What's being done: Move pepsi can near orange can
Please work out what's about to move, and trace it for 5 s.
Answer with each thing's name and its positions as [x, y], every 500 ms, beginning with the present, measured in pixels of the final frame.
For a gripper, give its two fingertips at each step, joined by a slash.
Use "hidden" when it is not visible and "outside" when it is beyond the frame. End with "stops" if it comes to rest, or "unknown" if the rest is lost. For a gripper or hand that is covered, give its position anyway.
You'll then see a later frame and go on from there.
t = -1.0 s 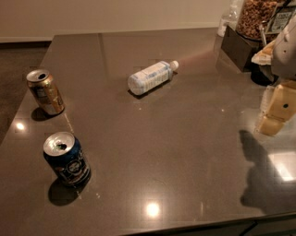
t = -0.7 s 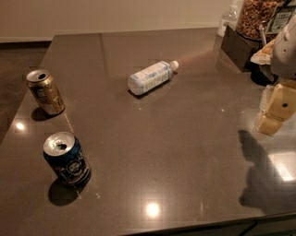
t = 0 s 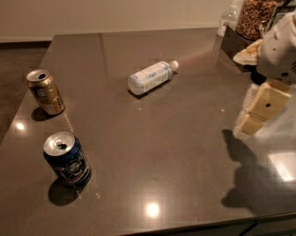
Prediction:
blue pepsi can: [68, 159] [68, 159] [68, 159] [68, 159] [68, 159] [68, 159] [68, 159] [65, 160] [62, 152] [61, 133] [58, 115]
robot gripper: [239, 136]/[234, 59] [196, 147]/[190, 66] [157, 161]/[153, 78] [129, 175]/[123, 92] [104, 189]/[98, 103] [79, 197]/[76, 112] [62, 195]/[63, 119] [51, 174]/[53, 132] [48, 165]/[50, 124] [46, 143]/[50, 106] [43, 122]/[50, 89]

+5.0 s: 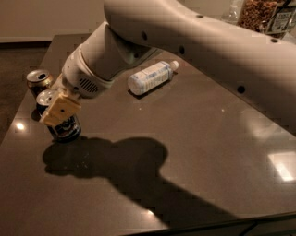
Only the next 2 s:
blue pepsi can: [58, 115] [55, 109] [56, 103] [60, 100] [65, 99]
robot gripper: [43, 122]/[50, 89] [39, 115]/[48, 83] [40, 109]/[48, 79] [44, 107]/[51, 78] [50, 108]/[57, 79]

